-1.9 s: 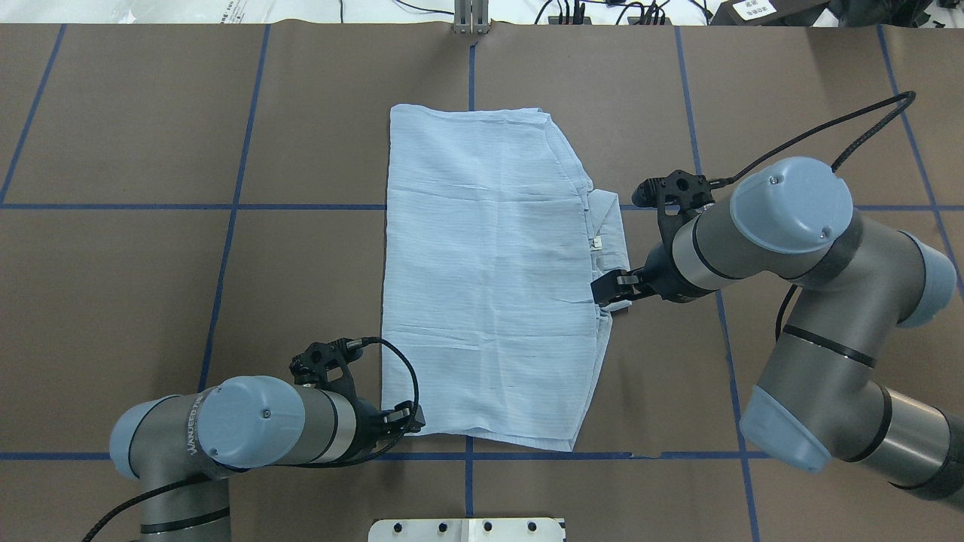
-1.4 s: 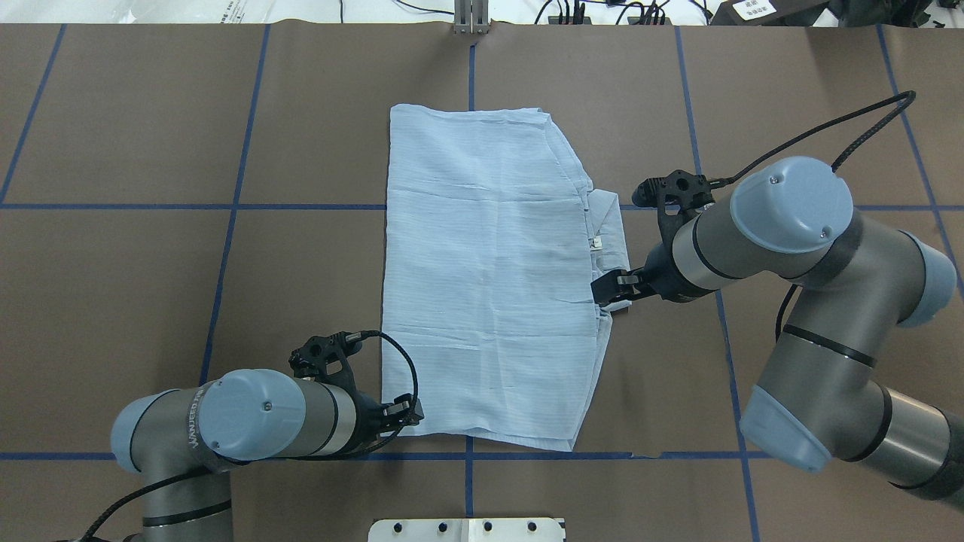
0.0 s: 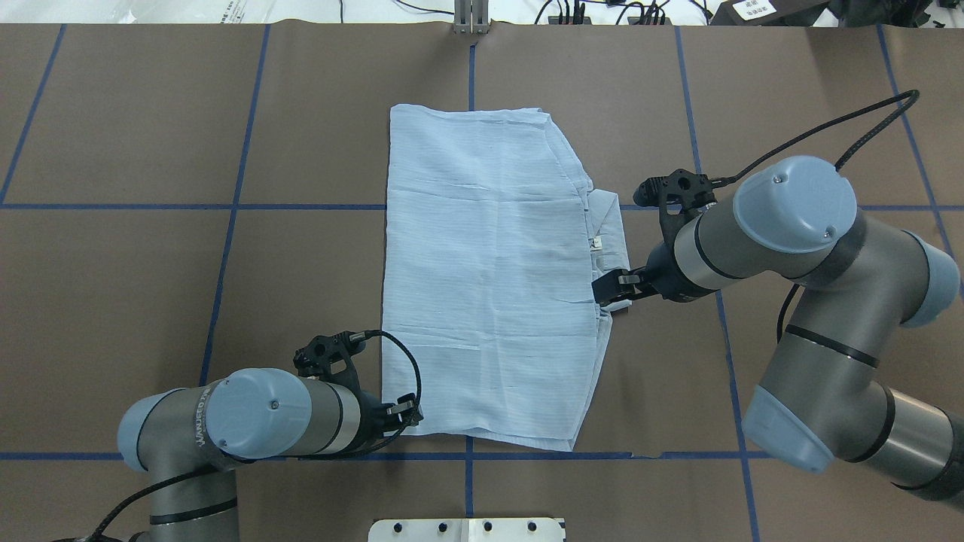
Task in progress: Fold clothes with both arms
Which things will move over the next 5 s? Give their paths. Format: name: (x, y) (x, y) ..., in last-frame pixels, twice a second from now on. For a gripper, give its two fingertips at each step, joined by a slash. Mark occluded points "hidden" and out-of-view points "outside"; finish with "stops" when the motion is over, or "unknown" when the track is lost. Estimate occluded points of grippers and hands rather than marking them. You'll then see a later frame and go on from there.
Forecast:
robot's left gripper: (385, 428)/(416, 417) (396, 423)/(407, 418) (402, 413)/(403, 413) (403, 405)/(404, 405) stops
robot's right gripper: (603, 299)/(660, 292) (603, 299)/(660, 292) (601, 302)/(658, 295) (565, 343)/(625, 349) (543, 404)/(602, 426) (526, 410)/(582, 440) (524, 419)/(579, 449) (532, 431)/(586, 459) stops

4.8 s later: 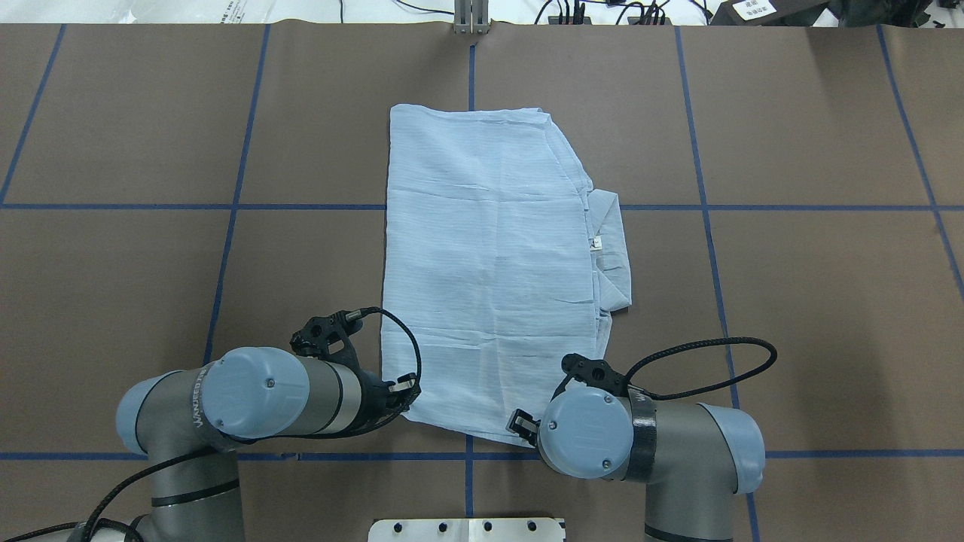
robot's right gripper: (531, 433)/(585, 460) (531, 434)/(586, 461) (535, 436)/(580, 458) (535, 436)/(578, 457) (538, 435)/(569, 451) (539, 436)/(555, 444) (542, 437)/(550, 441) (517, 411)/(550, 430) (515, 397)/(562, 435) (519, 408)/(565, 447) (521, 414)/(567, 453)

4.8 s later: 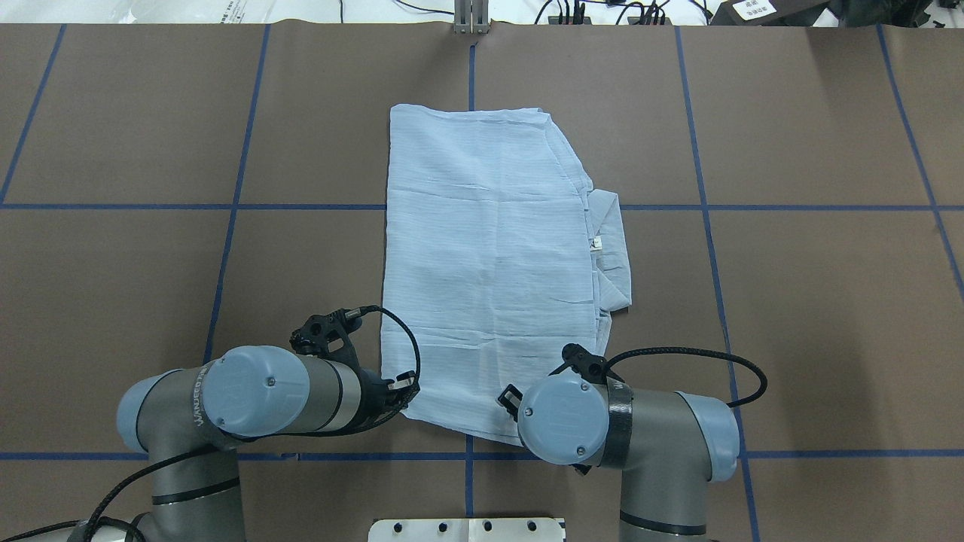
robot's right gripper: (520, 412)/(566, 451) (522, 416)/(568, 455) (523, 419)/(567, 456) (524, 420)/(565, 454) (525, 422)/(558, 450) (525, 421)/(558, 449) (532, 426)/(548, 439) (532, 425)/(548, 439) (538, 431)/(540, 433) stops

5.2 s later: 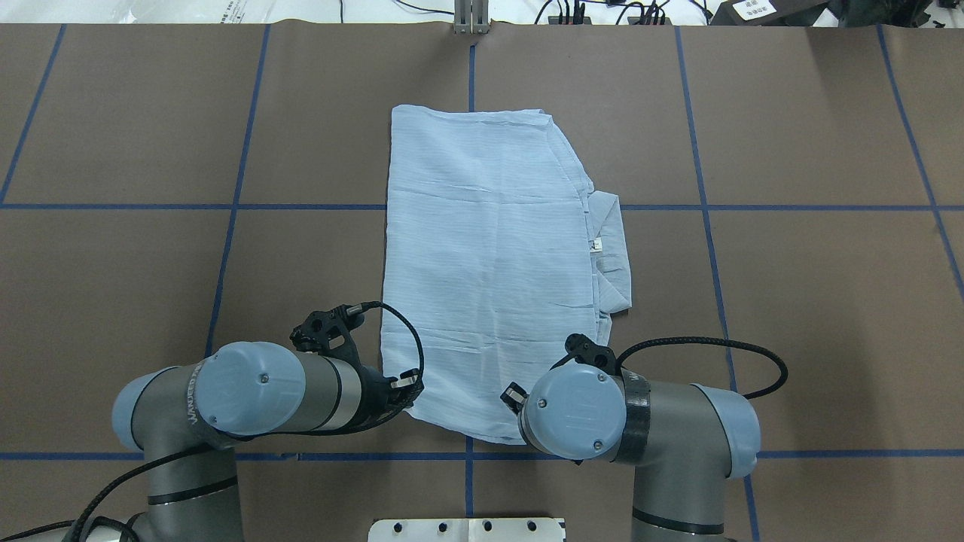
light blue shirt: (494, 279) (494, 285) (490, 323) (479, 373) (472, 387) (469, 356) (473, 331) (463, 320) (461, 308) (459, 301) (457, 294)
robot's left gripper: (407, 399)/(408, 399) (410, 411)/(410, 411) (404, 465)/(405, 465) (375, 521)/(376, 521) (367, 540)/(367, 540) (354, 432)/(355, 432) (347, 331)/(347, 330) (349, 267)/(350, 267) (354, 228)/(355, 228) (349, 217)/(350, 217) (328, 221)/(362, 206)
robot's right gripper: (538, 424)/(539, 426) (539, 431)/(541, 433) (541, 466)/(544, 467) (550, 493)/(552, 494) (551, 484)/(553, 486) (542, 385)/(544, 387) (519, 291)/(522, 292) (492, 238)/(494, 239) (489, 218)/(491, 219) (477, 207)/(479, 208) (467, 180)/(496, 195)

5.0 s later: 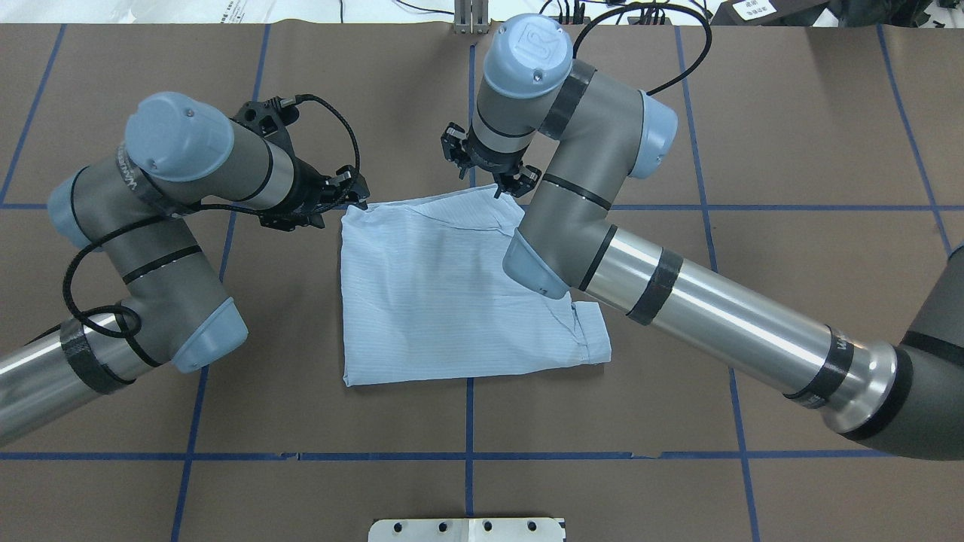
robot's left gripper: (325, 220)/(362, 205) (281, 212)/(333, 190) (158, 159)/(216, 149) outside/(17, 105) outside outside outside outside outside stops
robot's right gripper: (466, 176)/(497, 193) (464, 153)/(517, 177) (609, 117)/(668, 120) (816, 100)/(874, 87) outside outside outside outside outside outside outside

